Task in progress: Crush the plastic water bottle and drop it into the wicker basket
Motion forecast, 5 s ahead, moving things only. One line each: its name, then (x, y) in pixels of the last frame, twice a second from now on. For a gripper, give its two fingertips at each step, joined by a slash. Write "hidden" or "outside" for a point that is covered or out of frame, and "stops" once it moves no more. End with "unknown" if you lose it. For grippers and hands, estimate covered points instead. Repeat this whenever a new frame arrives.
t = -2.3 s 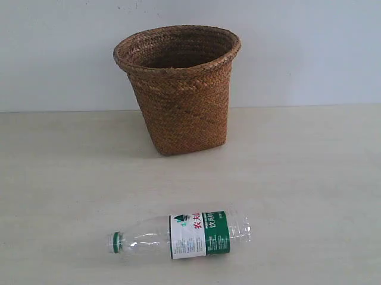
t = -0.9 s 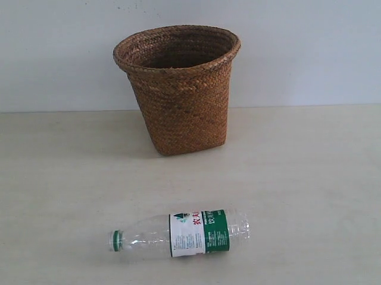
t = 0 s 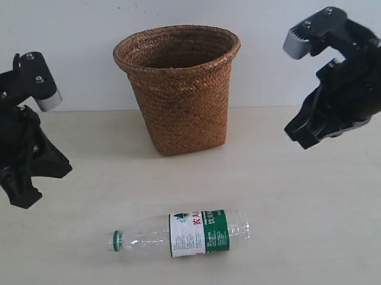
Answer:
clear plastic water bottle with green and white label: (182, 236) (182, 236) (182, 236) (182, 236) (182, 236) (182, 237) (185, 240) (185, 240) (184, 243) stops
robot's left gripper: (64, 168)/(65, 171) (104, 203)/(101, 238) (122, 226)/(113, 265) (125, 232)/(118, 268) (131, 233)/(126, 266) (129, 242)/(127, 261) (130, 245)/(127, 264) stops
robot's right gripper: (291, 135)/(291, 135) (238, 183)/(238, 183) (235, 188)/(235, 188) (234, 187)/(234, 187) (233, 186)/(233, 186) (222, 180)/(222, 180) (177, 209)/(177, 209) (170, 219)/(170, 219) (167, 237)/(167, 237) (169, 243)/(169, 243) (176, 230)/(176, 230)

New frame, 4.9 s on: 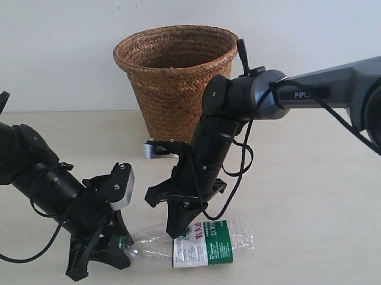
clear plastic water bottle with green and white label: (186, 245) (186, 241) (185, 245) (185, 249) (185, 246) (185, 240) (184, 241) (184, 235) (178, 213) (177, 139) (179, 56)
robot's left gripper: (130, 247)/(127, 266) (131, 246)/(128, 265) (131, 247)/(127, 266) (130, 248)/(127, 267) (130, 248)/(127, 267) (130, 245)/(128, 264) (129, 246)/(126, 265) (129, 244)/(127, 262) (128, 223)/(125, 242) (104, 177)/(96, 201) (125, 23)/(130, 47)
robot's right gripper: (172, 235)/(172, 235) (168, 200)/(168, 200) (195, 234)/(195, 234) (196, 249)/(196, 249) (193, 235)/(193, 235) (156, 214)/(156, 214) (160, 247)/(160, 247) (172, 215)/(172, 215) (204, 147)/(204, 147) (306, 159)/(306, 159) (296, 184)/(296, 184)

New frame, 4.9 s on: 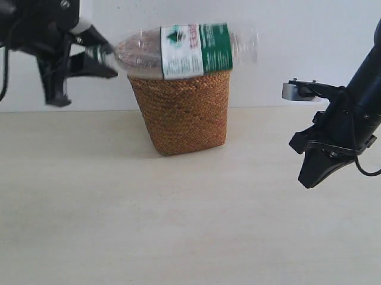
clear plastic water bottle with green and white label: (177, 52) (183, 64) hidden hidden hidden hidden hidden hidden hidden hidden hidden
robot's left gripper: (115, 59)/(115, 82) (128, 25)/(133, 38) (50, 94)/(51, 96) (12, 113)/(14, 115) outside outside outside outside outside outside outside
robot's right gripper: (302, 187)/(302, 187) (294, 183)/(294, 183) (367, 174)/(367, 174) outside outside outside outside outside outside stops

